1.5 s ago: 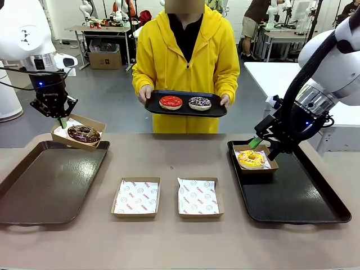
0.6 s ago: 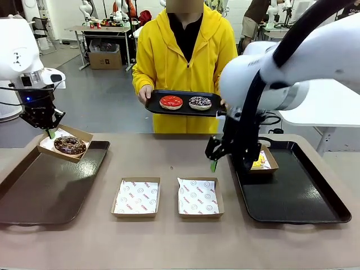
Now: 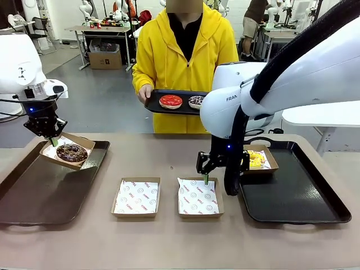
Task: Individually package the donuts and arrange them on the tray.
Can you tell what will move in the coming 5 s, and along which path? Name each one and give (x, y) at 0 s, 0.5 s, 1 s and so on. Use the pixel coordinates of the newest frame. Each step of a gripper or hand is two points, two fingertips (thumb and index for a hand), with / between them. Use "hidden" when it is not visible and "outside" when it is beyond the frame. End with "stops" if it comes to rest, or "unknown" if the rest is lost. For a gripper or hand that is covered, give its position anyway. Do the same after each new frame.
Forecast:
paper-lined cardboard box: (67, 151) (68, 151) (68, 152) (70, 154) (75, 152) (79, 151) (80, 151) (80, 152) (80, 154) stops
chocolate sprinkled donut: (72, 154) (72, 155) (73, 156) (75, 157) (80, 154) (83, 153) (84, 154) (84, 155) stops
paper-lined cardboard box: (200, 197) (200, 197) (200, 197) (200, 197) (200, 197) (200, 197) (200, 197) (201, 197) (201, 197) (202, 197) (199, 185)
robot's left gripper: (55, 145)/(54, 145) (55, 145)/(54, 145) (55, 146)/(54, 146) (58, 149)/(57, 149) (63, 146)/(62, 146) (67, 146)/(66, 146) (67, 146)/(67, 146) (77, 146)/(57, 146) (78, 145)/(55, 145) (78, 145)/(55, 145) (79, 138)/(58, 143)
robot's right gripper: (235, 182)/(208, 183) (233, 183)/(205, 184) (233, 184)/(205, 184) (233, 189)/(205, 188) (236, 197)/(208, 196) (236, 199)/(208, 198) (236, 200)/(208, 199) (224, 199)/(215, 199) (221, 200)/(218, 199) (220, 199)/(219, 199) (220, 196)/(219, 195)

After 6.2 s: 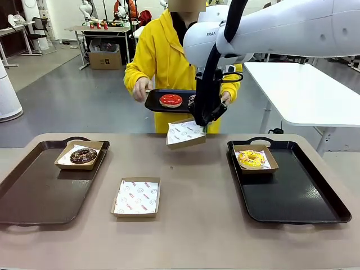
paper-lined cardboard box: (186, 133) (187, 134) (187, 134) (187, 134) (187, 134) (187, 135) (187, 135) (215, 135) (244, 140) (265, 163) (275, 167)
purple drizzled donut: (200, 101) (199, 101) (198, 101) (186, 109) (184, 131) (185, 132) (186, 133) (212, 134) (238, 139) (262, 163) (269, 167)
red glazed donut: (170, 101) (170, 100) (169, 100) (171, 102) (175, 103) (169, 104) (162, 105) (158, 105) (155, 104) (161, 103) (169, 102)
small black serving tray: (185, 101) (184, 101) (184, 101) (185, 102) (190, 103) (184, 104) (177, 105) (173, 105) (170, 105) (177, 104) (184, 103)
hand on the left: (150, 90)/(143, 100) (178, 96)/(180, 99) (190, 99)/(194, 99) (185, 103)/(186, 108) (193, 121)/(191, 133) (163, 105)/(156, 117) (137, 101)/(136, 108) (134, 101)/(132, 107) (133, 101)/(129, 106) (139, 100)/(136, 105) (147, 99)/(143, 105)
hand on the right: (221, 101)/(225, 106) (220, 101)/(224, 105) (219, 101)/(224, 106) (221, 102)/(225, 106) (223, 102)/(227, 105) (220, 102)/(224, 106) (215, 103)/(219, 107) (210, 103)/(214, 107) (206, 103)/(211, 108) (213, 103)/(218, 107) (220, 103)/(225, 107)
robot's left gripper: outside outside outside outside outside outside outside outside (4, 114)/outside (50, 130)/(26, 145) (79, 154)/(54, 163)
robot's right gripper: (205, 132)/(205, 132) (205, 132)/(204, 132) (205, 132)/(205, 132) (205, 132)/(205, 132) (205, 132)/(205, 132) (205, 132)/(205, 132) (205, 132)/(205, 132) (214, 127)/(214, 127) (265, 139)/(264, 139) (288, 163)/(288, 163) (295, 167)/(294, 167)

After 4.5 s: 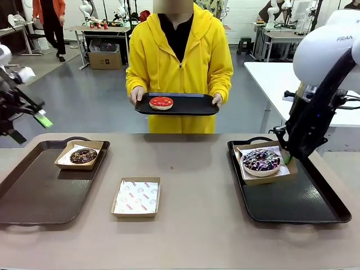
paper-lined cardboard box: (265, 163) (275, 167) (275, 166) (278, 167) (282, 168) (291, 172) (295, 177) (293, 182) (290, 187) stops
purple drizzled donut: (262, 163) (269, 167) (268, 166) (272, 167) (277, 168) (285, 172) (289, 178) (287, 182) (285, 187) stops
red glazed donut: (161, 103) (169, 102) stops
small black serving tray: (177, 104) (184, 103) stops
hand on the left: (139, 100)/(136, 105) (147, 99)/(143, 105) stops
hand on the right: (213, 103)/(218, 107) (220, 103)/(225, 107) stops
robot's left gripper: (50, 130)/(26, 145) (79, 154)/(54, 163) (98, 168)/(72, 173) (94, 165)/(68, 170) (95, 164)/(69, 170) (115, 163)/(85, 163) (124, 167)/(95, 166) (129, 174)/(100, 172) (130, 174)/(102, 173) (129, 174)/(100, 173) (129, 182)/(101, 183)
robot's right gripper: (288, 163)/(288, 163) (295, 167)/(294, 167) (294, 167)/(294, 166) (295, 167)/(294, 166) (295, 167)/(295, 167) (314, 173)/(314, 173) (315, 178)/(315, 178) (311, 188)/(310, 188) (310, 188)/(310, 188) (309, 188)/(309, 187) (307, 186)/(306, 186)

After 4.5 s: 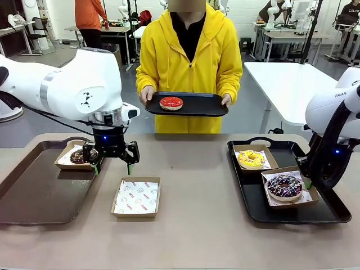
paper-lined cardboard box: (137, 197) (137, 197) (137, 197) (137, 197) (137, 197) (137, 197) (141, 197) (142, 177) (143, 158) (146, 142) (151, 131)
hand on the left: (149, 100)/(146, 105) (149, 100)/(146, 105) (149, 99)/(146, 105) (149, 99)/(146, 104) (149, 98)/(146, 104) (149, 98)/(146, 104) (149, 98)/(146, 104) (149, 98)/(146, 104) (149, 97)/(145, 103) (156, 97)/(154, 102) (173, 98)/(178, 101)
robot's left gripper: (129, 174)/(100, 173) (129, 182)/(101, 183) (131, 187)/(103, 188) (132, 190)/(104, 191) (125, 195)/(119, 195) (124, 195)/(123, 195) (124, 195)/(123, 195) (125, 192)/(124, 192) (125, 159)/(124, 159) (129, 132)/(129, 132) (135, 126)/(135, 126)
robot's right gripper: (309, 188)/(309, 187) (307, 186)/(306, 186) (306, 188)/(306, 188) (305, 189)/(305, 189) (317, 189)/(295, 186) (321, 189)/(292, 185) (320, 189)/(292, 185) (321, 185)/(292, 179) (341, 162)/(320, 142) outside outside

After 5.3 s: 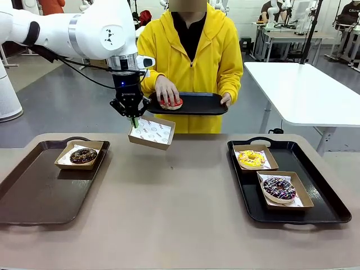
paper-lined cardboard box: (152, 132) (152, 132) (152, 133) (152, 133) (152, 134) (152, 134) (127, 133) (70, 149) (37, 166) (36, 168) (34, 169)
red glazed donut: (171, 103) (174, 93) (170, 99) (163, 119) (157, 134) (157, 134) (133, 133) (79, 149) (47, 165) (45, 167) (43, 169)
small black serving tray: (186, 103) (187, 102) (187, 102) (187, 103) (186, 104) (182, 107) (175, 108) (176, 108) (185, 106) (205, 96) (224, 87)
hand on the left: (174, 99)/(179, 103) (179, 87)/(185, 90) (178, 89)/(184, 93) (172, 102)/(178, 108) (164, 111)/(168, 118) (145, 98)/(142, 106) (136, 101)/(133, 107) (137, 103)/(134, 109) (146, 102)/(145, 109) (174, 97)/(174, 103) (202, 91)/(204, 96)
hand on the right: (221, 103)/(226, 107) (221, 102)/(226, 107) (221, 102)/(227, 106) (221, 102)/(226, 106) (220, 103)/(225, 107) (215, 107)/(220, 110) (210, 108)/(216, 111) (211, 106)/(216, 110) (216, 102)/(219, 105) (224, 89)/(230, 92) (233, 76)/(241, 79)
robot's left gripper: (136, 127)/(136, 127) (136, 127)/(136, 127) (136, 127)/(136, 127) (136, 127)/(135, 127) (136, 127)/(136, 127) (136, 127)/(136, 127) (113, 122)/(112, 122) (54, 139)/(54, 139) (16, 159)/(16, 159) stops

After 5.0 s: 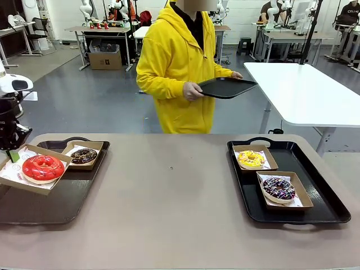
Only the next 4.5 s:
paper-lined cardboard box: (34, 169) (33, 178) (33, 186) (35, 189) (36, 192) stops
red glazed donut: (43, 169) (43, 178) (42, 186) (44, 190) (43, 191) stops
small black serving tray: (224, 87) (246, 86) (268, 84) (286, 85) (297, 94) (302, 98) stops
hand on the left: (202, 91)/(204, 96) (236, 91)/(238, 95) (269, 91)/(273, 95) (290, 92)/(296, 96) (299, 97)/(309, 107) (304, 100)/(316, 112) (307, 100)/(318, 113) stops
hand on the right: (233, 76)/(241, 79) (245, 75)/(251, 78) (256, 74)/(260, 76) (265, 76)/(272, 74) (278, 82)/(285, 78) (284, 86)/(290, 83) (287, 89)/(291, 87) stops
robot's left gripper: (15, 161)/(14, 161) (17, 176)/(16, 176) (15, 183)/(14, 183) (19, 182)/(18, 182) (25, 181)/(12, 180) (32, 179)/(2, 177) (31, 175)/(3, 175) (11, 134)/outside outside outside

